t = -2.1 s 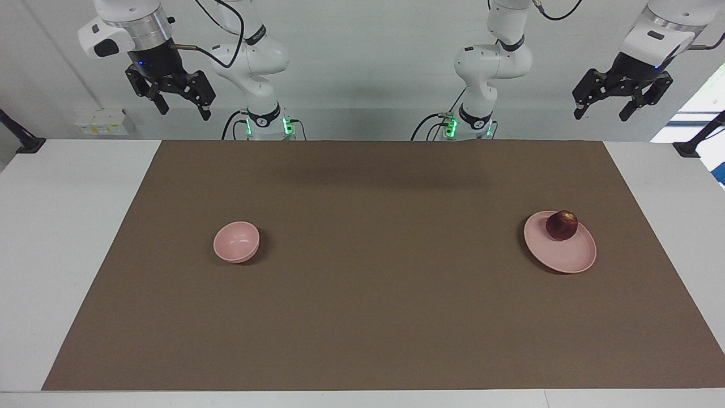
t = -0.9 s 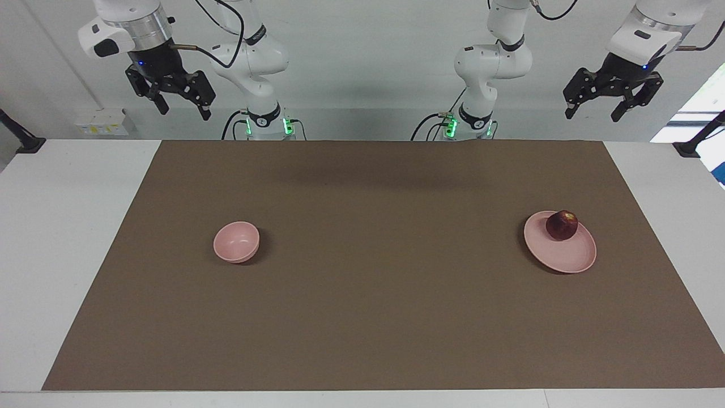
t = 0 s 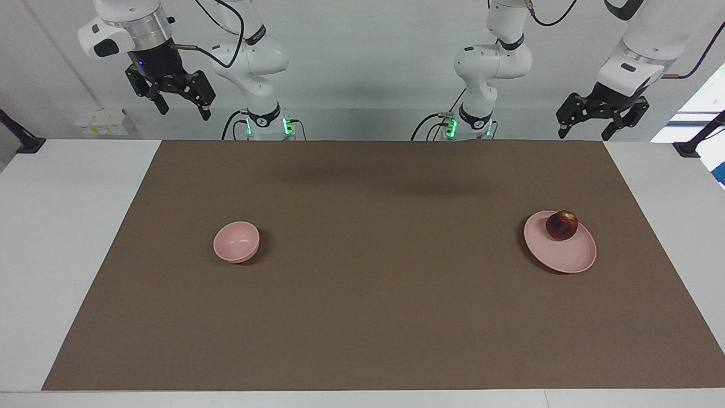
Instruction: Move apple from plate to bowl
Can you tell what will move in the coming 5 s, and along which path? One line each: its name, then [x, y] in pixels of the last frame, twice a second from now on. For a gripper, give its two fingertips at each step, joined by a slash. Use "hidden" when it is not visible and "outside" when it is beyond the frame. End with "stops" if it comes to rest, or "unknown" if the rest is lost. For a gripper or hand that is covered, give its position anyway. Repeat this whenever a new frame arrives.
red apple: [562, 226] [562, 226] [562, 226] [562, 226] [562, 226] [561, 226] [549, 213] [526, 198] [473, 191] [439, 180] [425, 174]
robot's left gripper: [563, 136]/[603, 138] [560, 176]/[596, 175] [563, 193]/[598, 193] [560, 221]/[592, 219] [553, 224]/[582, 223] [557, 226]/[577, 225] [557, 213]/[578, 213] [521, 195]/[542, 197] [464, 187]/[482, 190] [436, 177]/[451, 183] [427, 168]/[437, 177]

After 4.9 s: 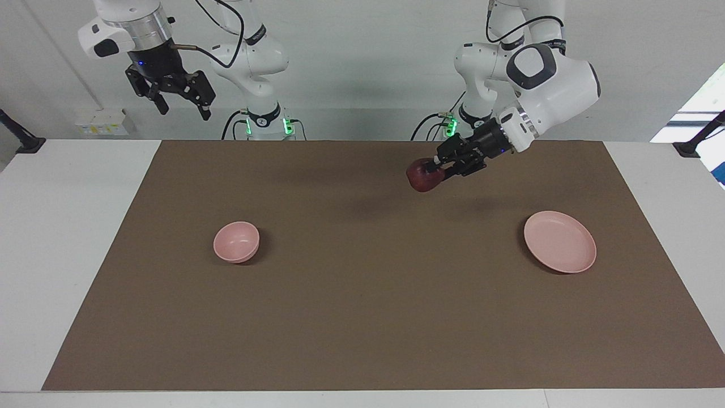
red apple: [425, 175] [424, 169] [425, 163] [418, 160] [412, 158] [406, 156] stops
robot's left gripper: [427, 170]/[438, 178] [430, 163]/[437, 174] [433, 156]/[439, 169] [425, 153]/[432, 166] [418, 151]/[425, 164] [411, 150]/[419, 162] stops
robot's right gripper: [167, 111]/[206, 117] [167, 111]/[206, 117] [167, 111]/[206, 117] [185, 116]/[225, 116] [247, 146]/[282, 145] [317, 147]/[343, 153] [364, 139]/[380, 155] [378, 144]/[393, 164] [386, 144]/[402, 164] [392, 147]/[409, 167] [395, 151]/[410, 170]

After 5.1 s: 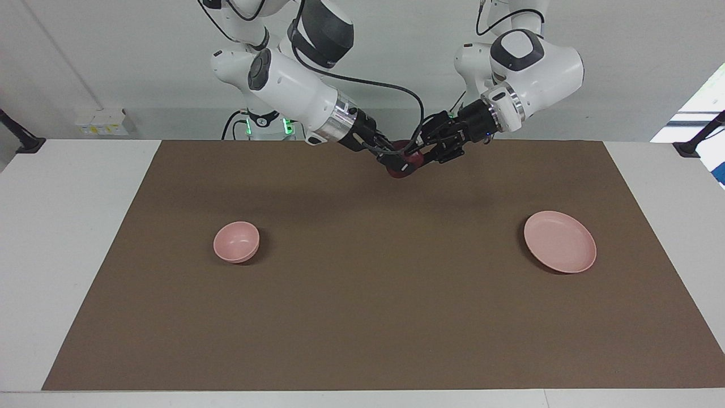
red apple: [403, 159] [404, 159] [406, 159] [403, 162] [400, 161] [347, 170] [279, 210] [241, 239] [232, 246] [234, 243] [235, 241]
robot's left gripper: [407, 152]/[415, 164] [408, 152]/[416, 164] [412, 152]/[432, 168] [440, 172]/[468, 181] [489, 187]/[521, 191] [529, 180]/[567, 183] [567, 129]/[610, 134] [568, 122]/[611, 127] [571, 122]/[614, 127] [576, 122]/[621, 125] [577, 121]/[621, 125]
robot's right gripper: [396, 152]/[411, 169] [398, 152]/[411, 169] [399, 152]/[412, 169] [398, 153]/[412, 170] [397, 152]/[411, 169] [339, 162]/[358, 172] [263, 209]/[293, 207] [224, 244]/[254, 238] [219, 249]/[247, 243] [221, 247]/[248, 241] [221, 243]/[249, 237]

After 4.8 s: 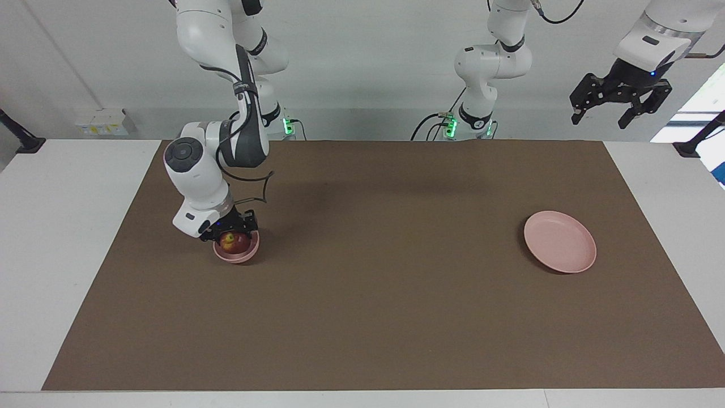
robot's right gripper: [221, 243]/[249, 237] [223, 244]/[249, 238] [222, 244]/[251, 237] [217, 243]/[250, 236] [207, 226]/[244, 221] [193, 180]/[232, 179] [165, 142]/[204, 143] [168, 139]/[207, 139] stops

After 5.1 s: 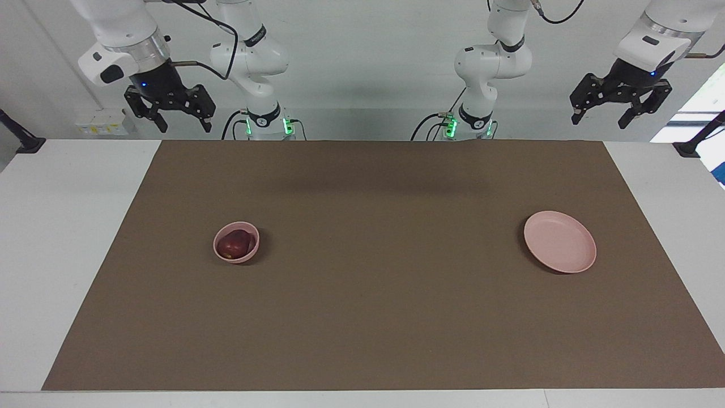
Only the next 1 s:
robot's right gripper: [166, 129]/[207, 129] [156, 113]/[198, 114] [154, 113]/[196, 114]

